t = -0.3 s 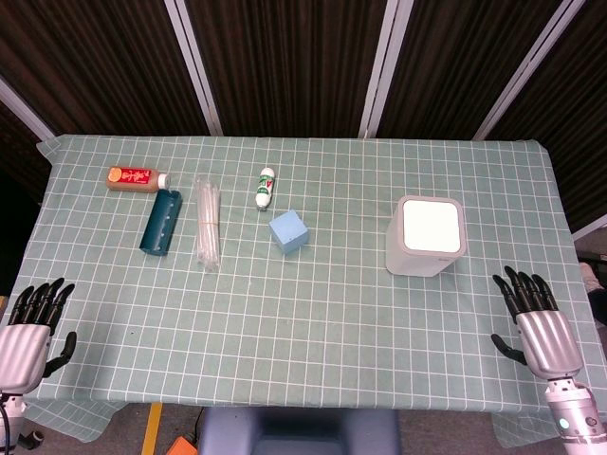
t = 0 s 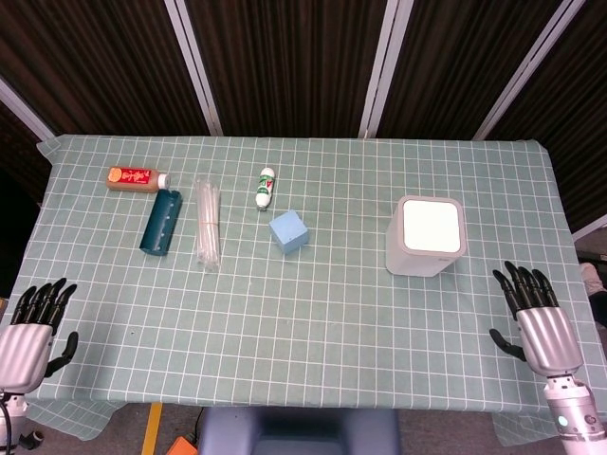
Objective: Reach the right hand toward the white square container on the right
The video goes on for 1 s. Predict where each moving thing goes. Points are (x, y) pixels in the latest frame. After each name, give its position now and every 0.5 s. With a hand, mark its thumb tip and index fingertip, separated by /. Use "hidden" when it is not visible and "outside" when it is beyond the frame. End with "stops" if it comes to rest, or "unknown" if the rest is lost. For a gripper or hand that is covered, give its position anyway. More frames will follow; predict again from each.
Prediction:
left robot hand: (74, 334)/(75, 285) (69, 335)/(69, 286) (63, 337)/(62, 288)
right robot hand: (491, 331)/(494, 271) (451, 302)/(442, 243) (439, 300)/(427, 241)

